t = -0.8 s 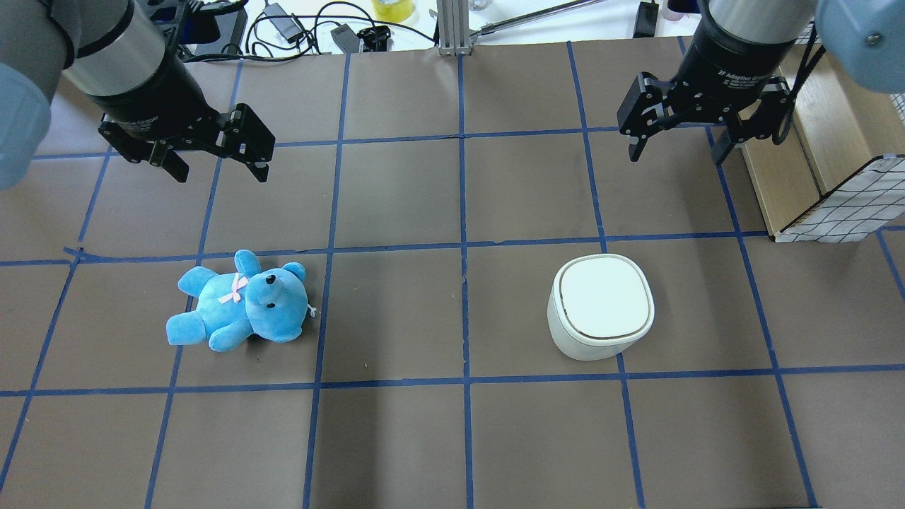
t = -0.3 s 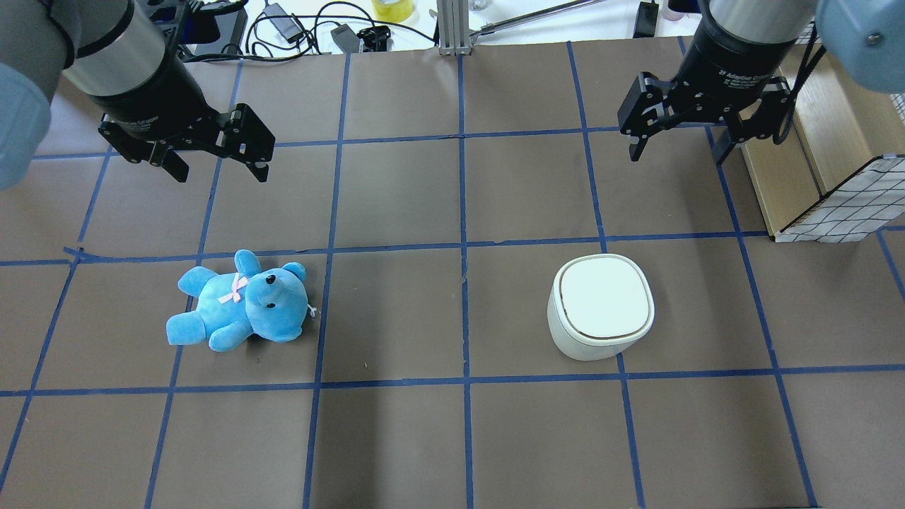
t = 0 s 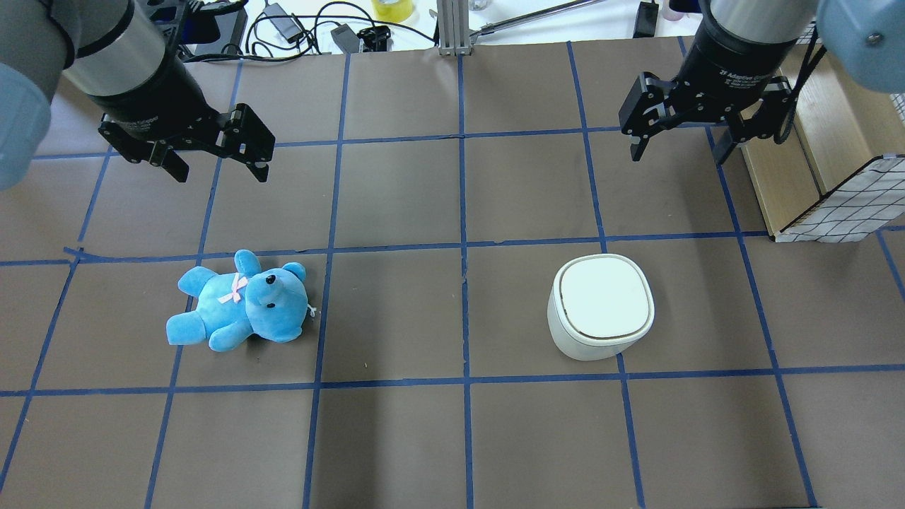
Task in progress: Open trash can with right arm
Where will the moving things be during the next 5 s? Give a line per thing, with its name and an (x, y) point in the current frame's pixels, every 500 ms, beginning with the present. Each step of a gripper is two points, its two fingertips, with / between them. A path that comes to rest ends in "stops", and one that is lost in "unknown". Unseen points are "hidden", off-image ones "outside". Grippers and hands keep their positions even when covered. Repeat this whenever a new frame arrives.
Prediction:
robot's right gripper: (638, 154)/(714, 158) (638, 154)/(715, 158) (635, 154)/(711, 158) (624, 156)/(699, 161) (590, 192)/(630, 196) (614, 275)/(614, 275) (623, 290)/(623, 290) (619, 284)/(620, 284) (617, 289)/(617, 289) (621, 292)/(621, 292) (635, 275)/(636, 275)

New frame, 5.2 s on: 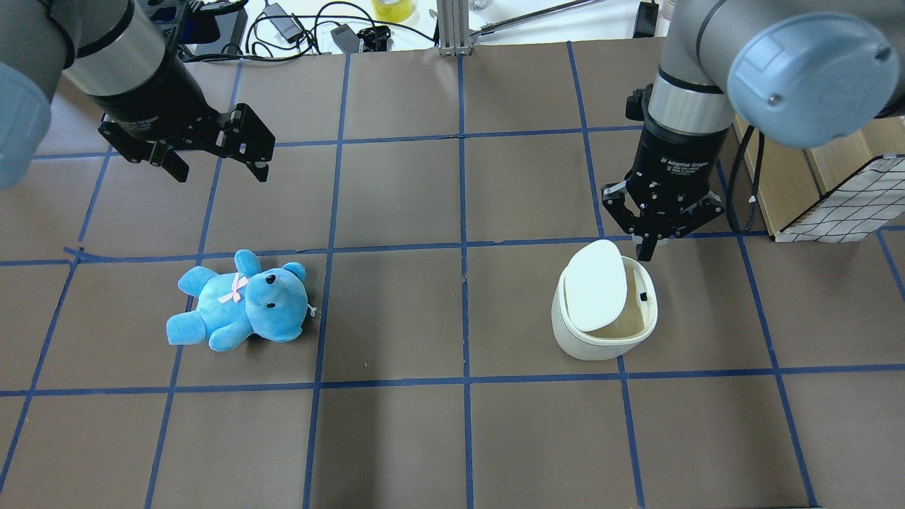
robot's right gripper: (642, 256)/(643, 256) (648, 196)/(666, 197) (625, 125)/(695, 125) (621, 126)/(698, 126) (614, 152)/(690, 155) (620, 154)/(697, 156) (628, 155)/(707, 157) (637, 144)/(719, 144) (637, 138)/(717, 137) (637, 144)/(717, 143) (626, 167)/(705, 169)

